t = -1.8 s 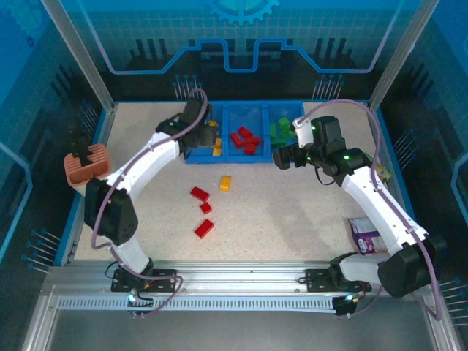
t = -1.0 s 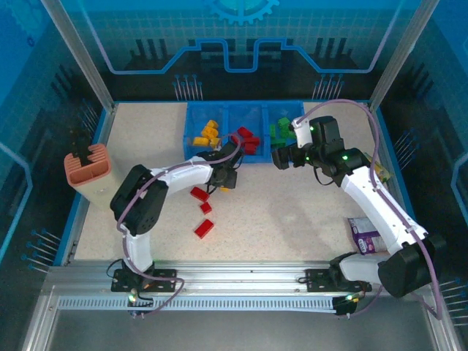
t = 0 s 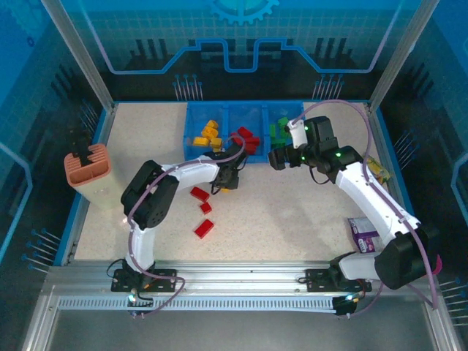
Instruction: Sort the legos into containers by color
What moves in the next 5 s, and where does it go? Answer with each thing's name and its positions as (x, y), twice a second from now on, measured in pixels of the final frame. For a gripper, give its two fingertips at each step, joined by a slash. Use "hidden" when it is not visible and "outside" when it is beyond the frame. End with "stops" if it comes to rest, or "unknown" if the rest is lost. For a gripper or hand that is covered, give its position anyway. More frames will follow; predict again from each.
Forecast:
yellow lego brick: (225, 183) hidden hidden hidden hidden (198, 127) stops
robot's left gripper: (222, 181)/(229, 182) (202, 122)/(210, 122) (201, 119)/(208, 119) (201, 117)/(211, 116) (190, 105)/(207, 105) (160, 131)/(183, 130) (147, 144)/(173, 145) (145, 153)/(175, 156) (144, 149)/(175, 153) stops
robot's right gripper: (272, 156)/(296, 147) (253, 179)/(274, 165) (228, 192)/(247, 175) (211, 197)/(229, 179) (195, 206)/(214, 190) (196, 217)/(213, 203) (203, 213)/(211, 207) (215, 207)/(220, 202) (236, 167)/(242, 163) (234, 135)/(240, 132) (242, 123)/(248, 119)

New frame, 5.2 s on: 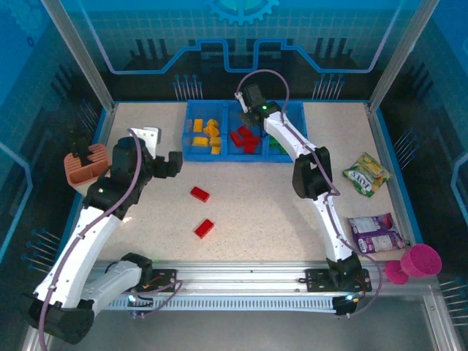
long red lego brick: (204, 228) (204, 228) (204, 228) (204, 228) (204, 228) (210, 216) (236, 167) hidden hidden hidden (241, 124)
robot's left gripper: (145, 149)/(175, 153) (145, 149)/(175, 153) (145, 151)/(176, 156) (141, 155)/(172, 160) (140, 158)/(171, 164) (141, 158)/(172, 164) (145, 157)/(175, 163) (150, 156)/(179, 163) (150, 152)/(180, 159) stops
robot's right gripper: (246, 119)/(254, 115) (243, 128)/(253, 121) (219, 209)/(222, 185) (209, 235)/(199, 213) (205, 238)/(195, 220) (206, 232)/(203, 227) (242, 151)/(243, 147) (240, 126)/(242, 122) (233, 122)/(237, 112) (236, 123)/(245, 107) (203, 167)/(219, 144)

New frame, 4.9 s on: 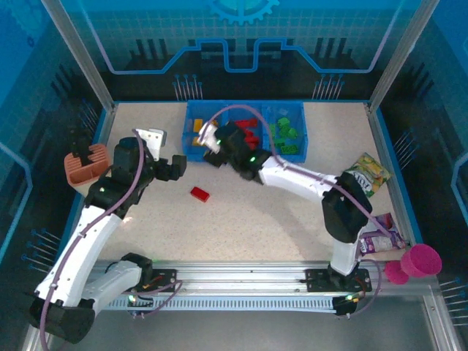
long red lego brick: (200, 194) (200, 194) hidden hidden hidden hidden hidden hidden (257, 132) stops
robot's left gripper: (151, 151)/(180, 157) (149, 153)/(178, 159) (147, 152)/(177, 157) (148, 153)/(178, 158) (148, 153)/(178, 158) (150, 154)/(179, 159) (155, 153)/(183, 159) (153, 151)/(182, 157) (151, 144)/(180, 145) (159, 161)/(185, 160) (157, 164)/(183, 167)
robot's right gripper: (210, 150)/(227, 128) (196, 200)/(211, 180) (195, 200)/(207, 184) (199, 197)/(204, 191) (236, 168)/(241, 163) (246, 129)/(252, 125) (246, 121)/(253, 116) (244, 123)/(253, 116) (258, 121)/(280, 107) (282, 164)/(306, 154) (280, 166)/(304, 156)

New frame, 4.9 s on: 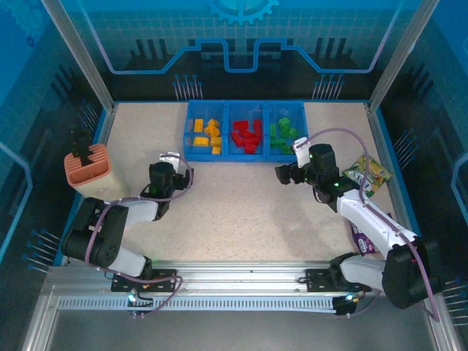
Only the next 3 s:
robot's left gripper: (161, 165)/(186, 169) (152, 163)/(176, 163) stops
robot's right gripper: (280, 166)/(304, 156) (289, 171)/(313, 163) (300, 172)/(324, 167) (296, 165)/(320, 159) stops

